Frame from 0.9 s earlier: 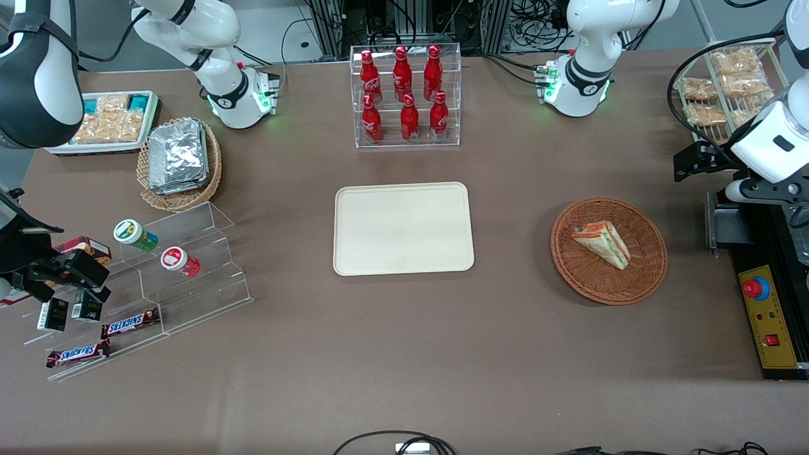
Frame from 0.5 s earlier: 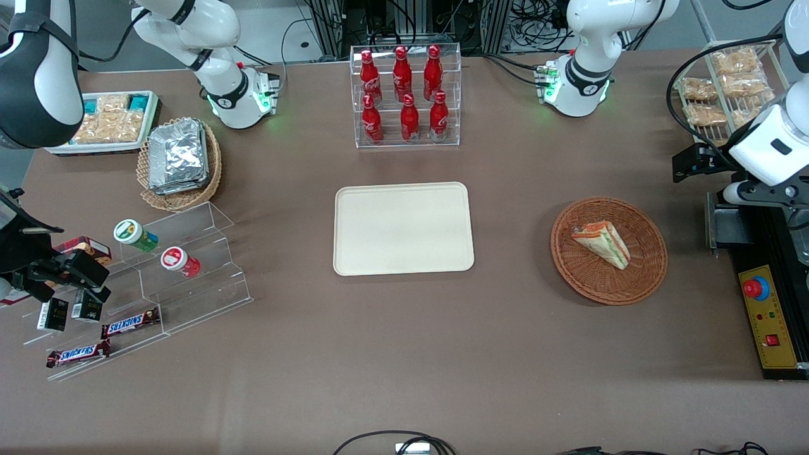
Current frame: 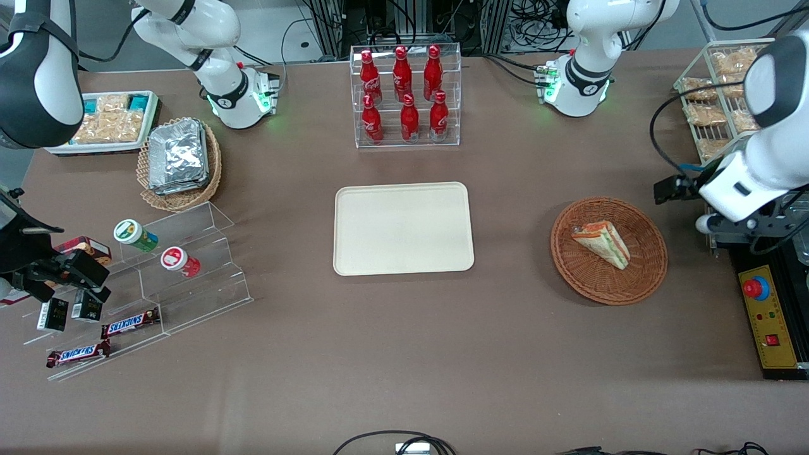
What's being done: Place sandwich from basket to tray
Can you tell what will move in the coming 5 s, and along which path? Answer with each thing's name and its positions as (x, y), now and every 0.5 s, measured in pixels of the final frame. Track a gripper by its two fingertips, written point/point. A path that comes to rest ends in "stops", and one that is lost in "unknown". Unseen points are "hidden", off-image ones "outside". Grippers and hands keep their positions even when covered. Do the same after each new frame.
wrapped triangular sandwich: (603, 243) (603, 243) (603, 243) (603, 243) (603, 243) (603, 243) (603, 243) (609, 241) (614, 237) (556, 238) (493, 231)
gripper: (659, 200)/(707, 202) (640, 217)/(680, 210) (622, 228)/(654, 211) (603, 243)/(629, 220) (594, 247)/(618, 225) (590, 247)/(613, 225) (594, 245)/(608, 231) (602, 240)/(608, 234) (612, 228)/(619, 223) (546, 221)/(554, 219) (486, 216)/(494, 216)

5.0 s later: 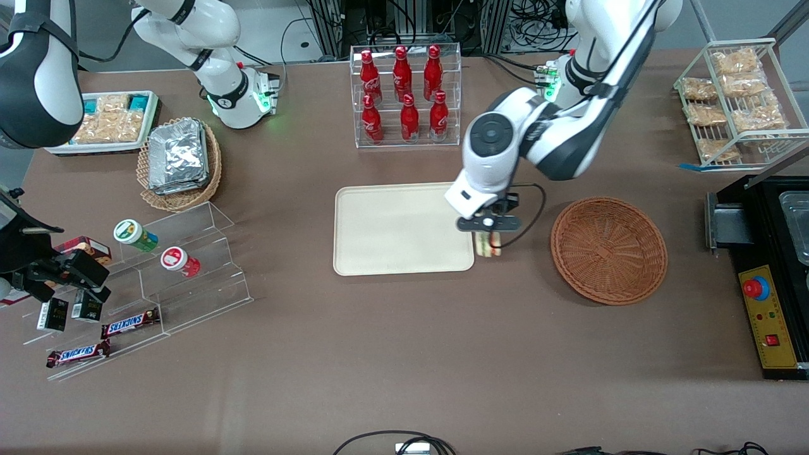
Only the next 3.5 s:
wrapped triangular sandwich: (488, 230) (455, 224) (440, 220) stops
gripper: (483, 215)/(491, 215) (444, 207)/(451, 208) (438, 210)/(444, 211) (431, 210)/(450, 212) (420, 224)/(454, 223) (453, 255)/(490, 244) (535, 260)/(574, 242) (603, 229)/(649, 216)

